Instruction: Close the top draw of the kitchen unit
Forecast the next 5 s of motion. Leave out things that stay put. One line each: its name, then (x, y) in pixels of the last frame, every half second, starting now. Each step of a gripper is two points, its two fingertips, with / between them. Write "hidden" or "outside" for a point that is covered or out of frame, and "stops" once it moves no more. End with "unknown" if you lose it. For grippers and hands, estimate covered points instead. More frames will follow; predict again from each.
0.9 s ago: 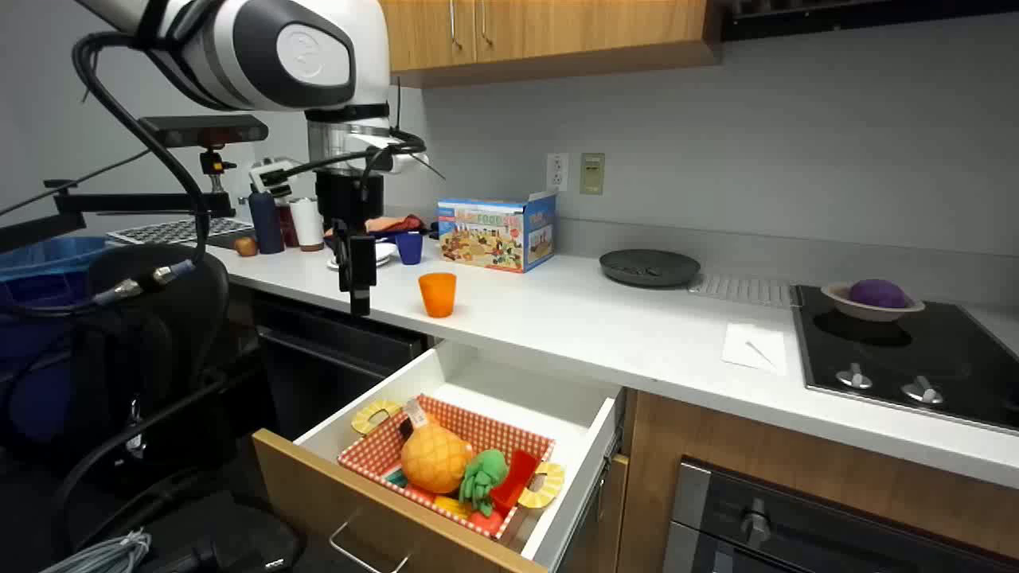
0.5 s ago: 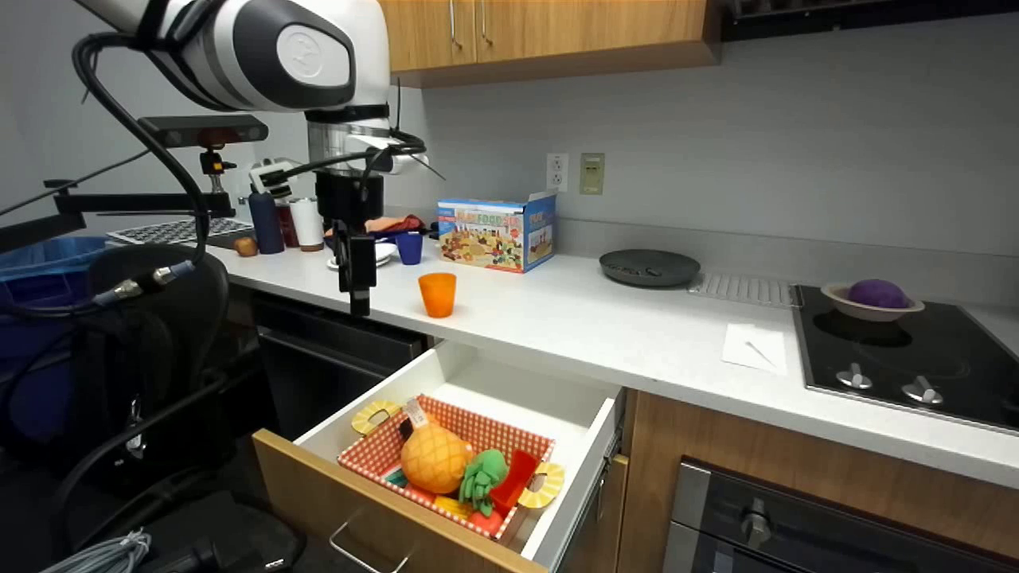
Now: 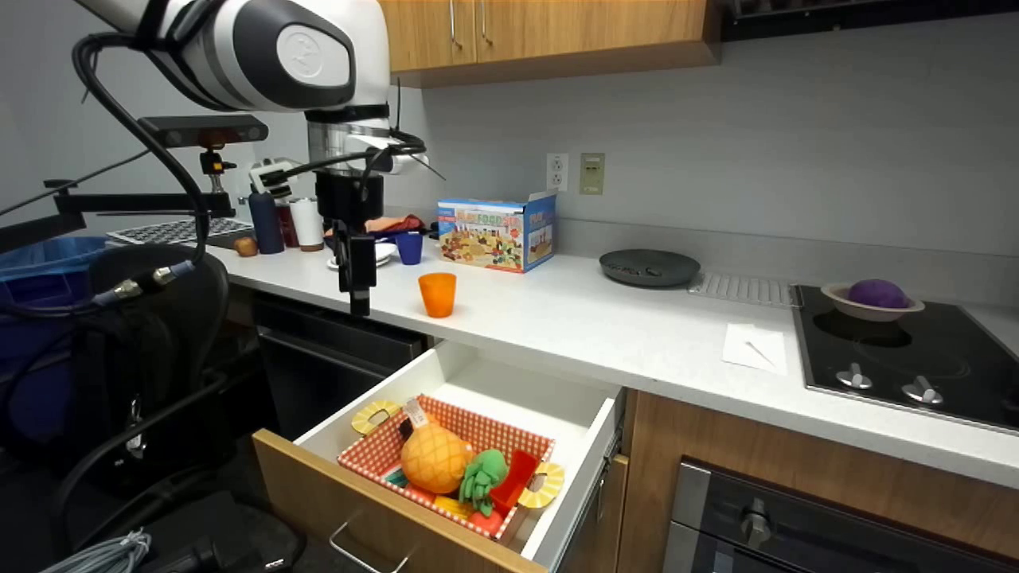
wooden drawer with metal handle: (447, 470) (447, 470) (447, 470) (447, 470) (447, 470) (447, 470) (447, 470) (448, 469) (454, 466) (468, 452) (489, 430)
gripper: (362, 313)/(350, 292) (362, 313)/(350, 292) (362, 314)/(350, 292) (369, 341)/(351, 320) (377, 419)/(344, 390) (370, 456)/(332, 422) (368, 488)/(327, 452) (391, 552)/(349, 510) (418, 564)/(370, 526) (449, 517)/(402, 487) (471, 461)/(427, 437)

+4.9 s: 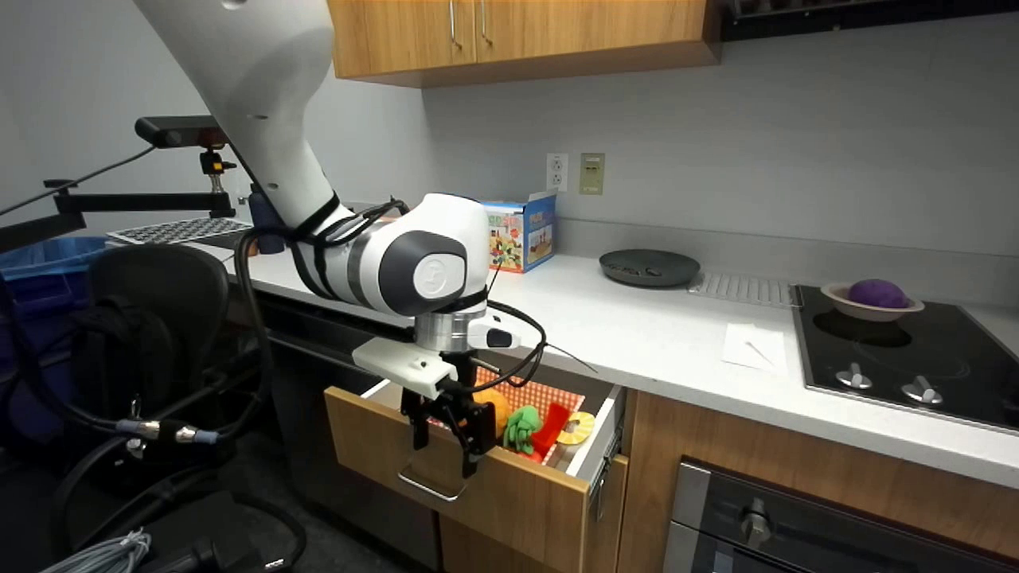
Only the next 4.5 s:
wooden drawer with metal handle: (484, 435) (503, 417) (517, 403) (528, 393) stops
gripper: (467, 474)/(422, 448) (494, 434)/(452, 412) (519, 409)/(478, 391) (536, 386)/(496, 376) (541, 374)/(503, 366) (509, 376)/(470, 366) (433, 367)/(395, 354) stops

